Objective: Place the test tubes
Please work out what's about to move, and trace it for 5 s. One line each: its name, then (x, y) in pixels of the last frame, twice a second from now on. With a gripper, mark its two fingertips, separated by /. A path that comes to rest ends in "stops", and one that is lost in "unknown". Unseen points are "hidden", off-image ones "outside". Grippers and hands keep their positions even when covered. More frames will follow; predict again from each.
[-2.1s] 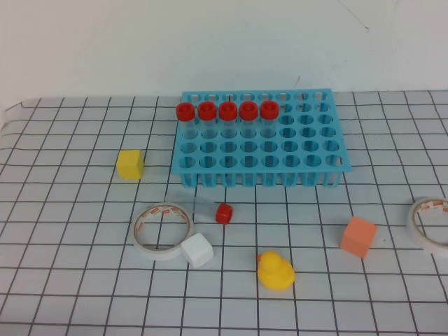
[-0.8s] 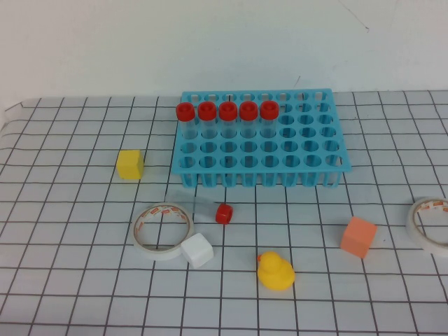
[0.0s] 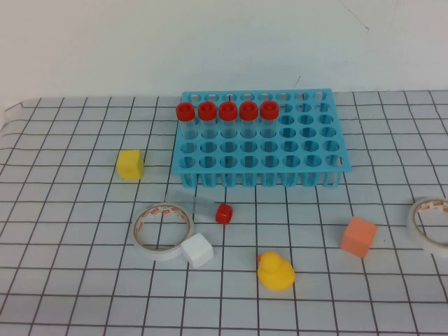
clear test tube with red cap: (202, 208) (202, 208) (202, 208) (202, 208) (202, 208) (202, 208) (203, 208) (208, 203) (235, 182) (291, 190) (331, 238)
right gripper: outside outside outside (414, 200)/(421, 210) (260, 199)/(271, 210) (218, 210)/(231, 215) (209, 222)/(222, 222) (224, 218)/(237, 222) (256, 197)/(276, 203) (312, 194)/(335, 204) (352, 220)/(374, 227)

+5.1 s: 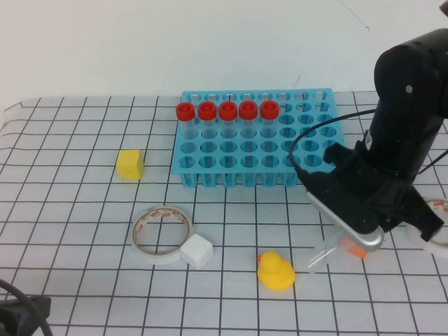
clear test tube with red cap: (339, 248) (306, 234) (301, 238) (289, 236) (290, 245) (290, 245) (278, 238) (273, 231) (275, 236) (287, 232) (247, 208)
yellow rubber duck: (276, 272) (275, 273) (273, 281) stops
right gripper: (360, 225)/(382, 232) (318, 215)/(338, 222) (315, 222)/(335, 230) (304, 222)/(324, 230) (283, 220)/(312, 231) (275, 232)/(311, 235) (264, 244)/(297, 253) (264, 226)/(296, 235) (265, 229)/(295, 234) (269, 226)/(292, 224) (234, 200)/(239, 205)

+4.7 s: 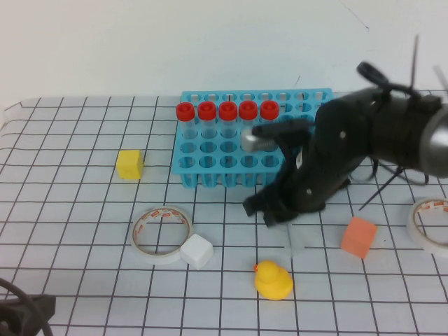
clear test tube with red cap: (293, 230) (216, 193) (139, 157) (112, 190) (110, 189) (113, 140) (159, 113) (232, 101) (305, 89) (281, 81) (277, 84)
left gripper: outside outside (29, 148)/(74, 162) (77, 150)/(125, 174) (83, 144)/(114, 163) (89, 88)/(121, 108) (141, 62)/(170, 81) (225, 55)/(249, 74) (309, 48)/(327, 66) (281, 42)/(301, 55) (285, 45)/(298, 58)
right gripper: (271, 224)/(290, 218) (209, 184)/(205, 196) (146, 144)/(120, 174) (126, 178)/(102, 213) (119, 176)/(91, 209) (167, 151)/(127, 210) outside outside outside outside outside

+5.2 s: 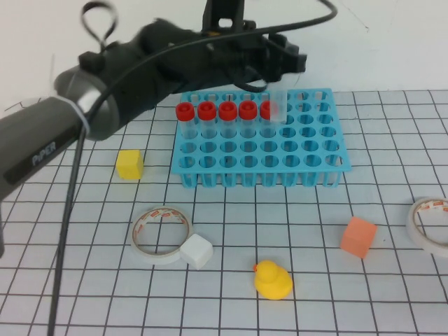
clear test tube with red cap: (280, 87) (295, 74) (294, 84) (291, 95) (289, 106) (289, 112) (290, 117) stops
left gripper: (295, 49)/(304, 62) (297, 29)/(313, 34) (293, 47)/(313, 52) (289, 63)/(312, 69) (287, 75)/(309, 80) (285, 84)/(310, 89) (282, 35)/(300, 40) outside outside outside outside

